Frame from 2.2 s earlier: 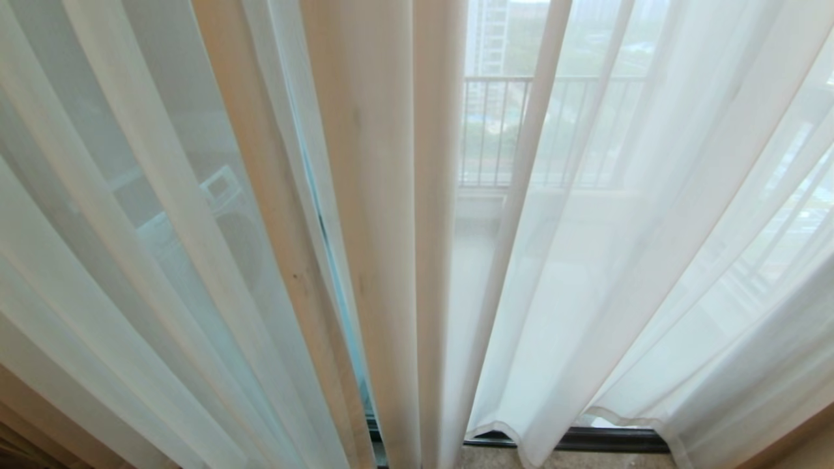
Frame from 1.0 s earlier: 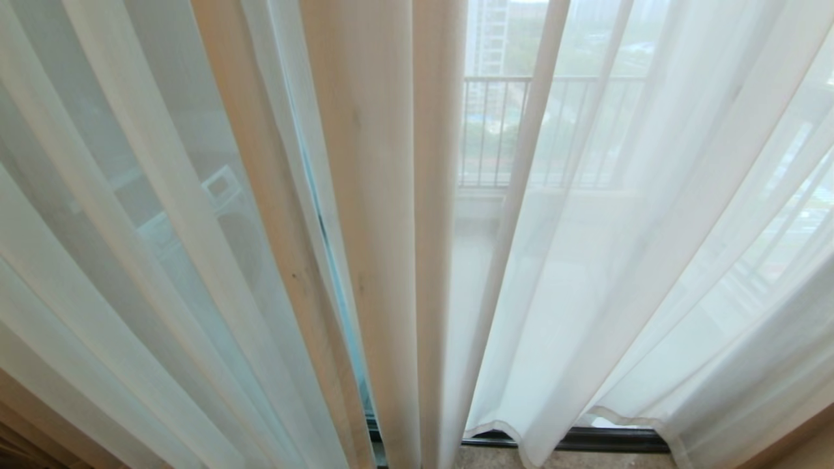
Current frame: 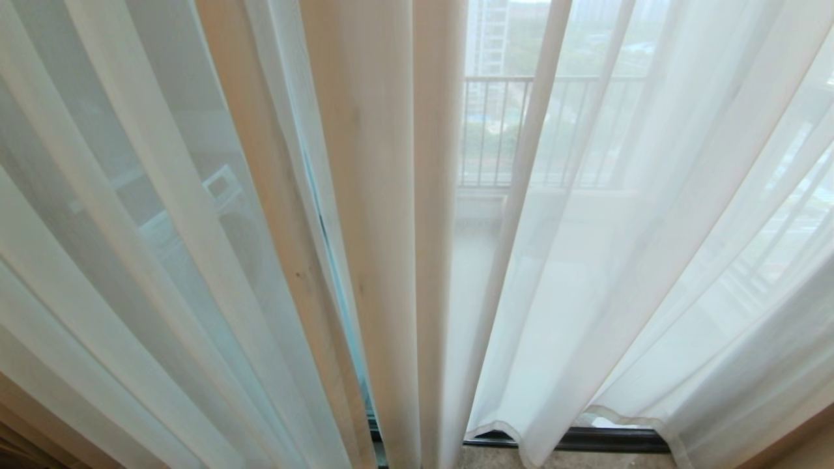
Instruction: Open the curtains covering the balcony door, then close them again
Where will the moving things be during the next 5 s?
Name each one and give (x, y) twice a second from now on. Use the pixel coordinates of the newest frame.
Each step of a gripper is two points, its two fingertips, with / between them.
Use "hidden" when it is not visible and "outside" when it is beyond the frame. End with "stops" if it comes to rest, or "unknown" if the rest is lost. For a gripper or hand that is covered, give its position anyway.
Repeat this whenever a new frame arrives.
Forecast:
robot's left gripper: outside outside outside outside outside outside (65, 410)/(67, 411) (203, 236)/(212, 240) (287, 183)/(325, 186) (291, 158)/(346, 164) (294, 141)/(355, 147)

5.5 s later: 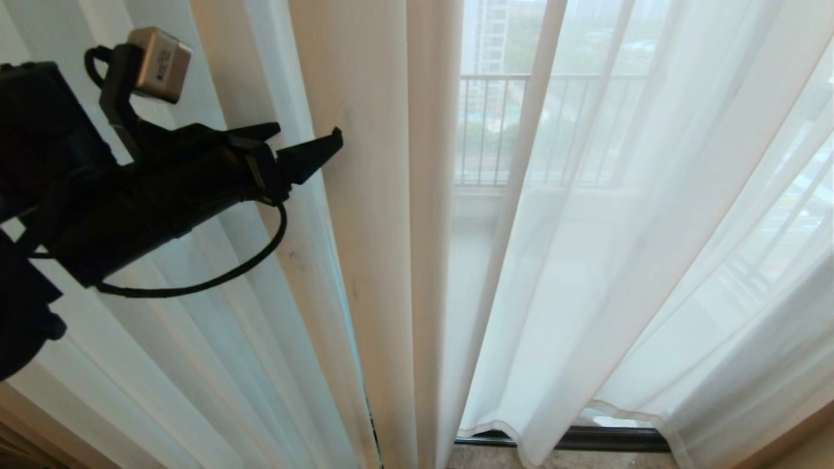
robot's left gripper: (286, 131)/(351, 137) (233, 149)/(301, 151) (187, 148)/(257, 147) (199, 132)/(269, 132) (216, 123)/(283, 127) (225, 122)/(290, 125) (239, 126)/(278, 128) (252, 124)/(254, 124) (232, 114)/(234, 114) (190, 106)/(192, 107) (164, 107)/(167, 107)

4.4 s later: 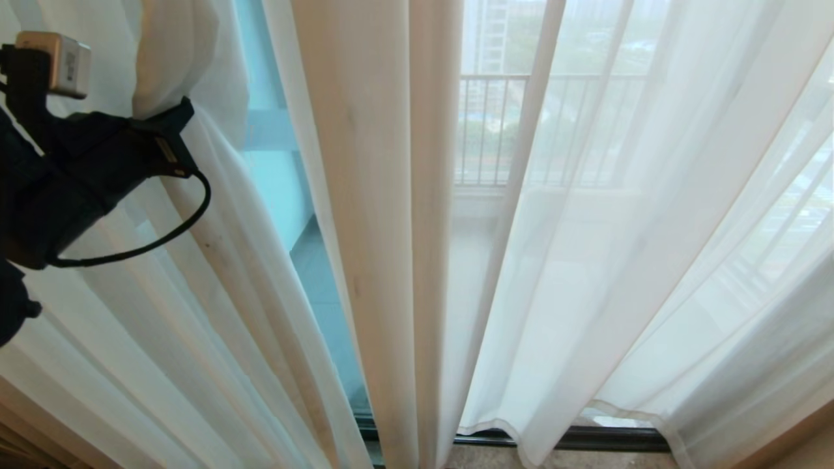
white sheer curtain: (149, 245) (141, 247) (137, 246) (136, 245) (138, 245) (145, 244) (150, 244) (157, 233) (174, 226) (193, 220) (211, 214)
robot's left gripper: (199, 109)/(201, 109) (167, 101)/(169, 101) (159, 111)/(161, 111) (162, 114)/(165, 114) (159, 113)/(162, 113) stops

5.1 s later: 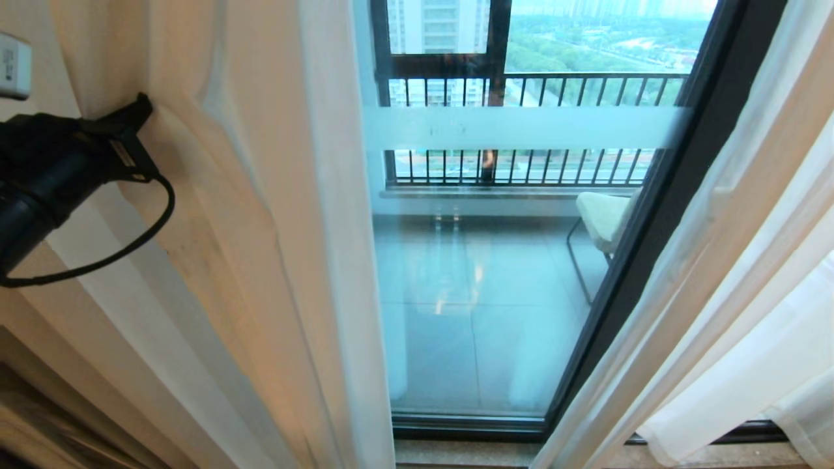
white sheer curtain: (214, 214) (235, 214) (243, 214) (244, 212) (244, 210) (243, 208) (234, 208) (209, 213) (170, 231) (132, 252) (109, 265)
robot's left gripper: (157, 106)/(160, 106) (157, 107)/(160, 107) (158, 109)/(160, 109) (163, 111)/(165, 111) (162, 109)/(164, 109) (101, 95)/(104, 95) outside/(1, 79) outside outside outside outside

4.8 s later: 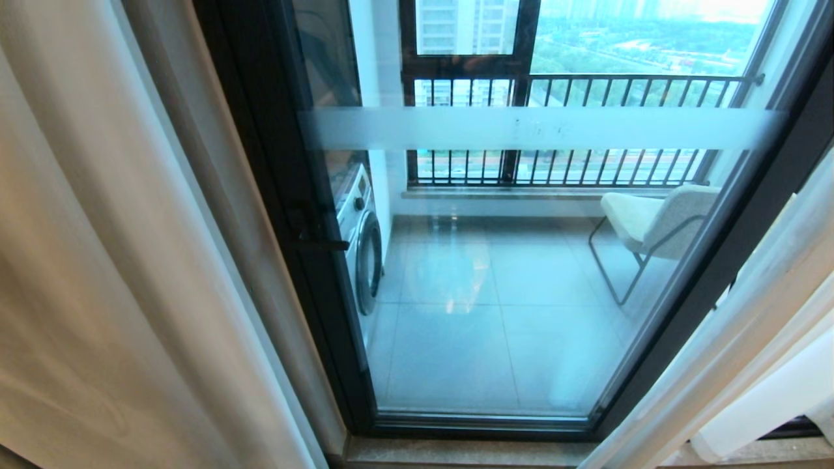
white sheer curtain: (117, 261) (98, 273) (95, 274) (97, 269) (106, 257) (114, 244) (119, 237) (122, 238) (126, 237) stops

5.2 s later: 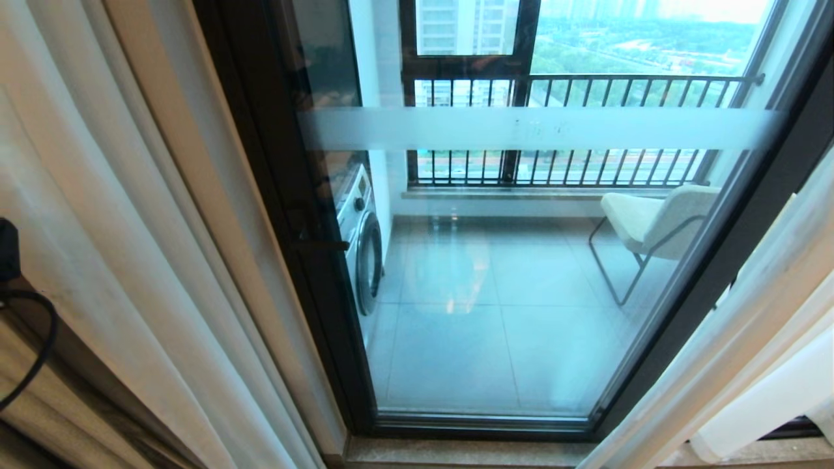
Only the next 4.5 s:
robot's left gripper: outside/(21, 224) outside/(40, 264) outside/(30, 277) outside (5, 348)/(8, 347) (55, 407)/(58, 406) outside outside outside outside

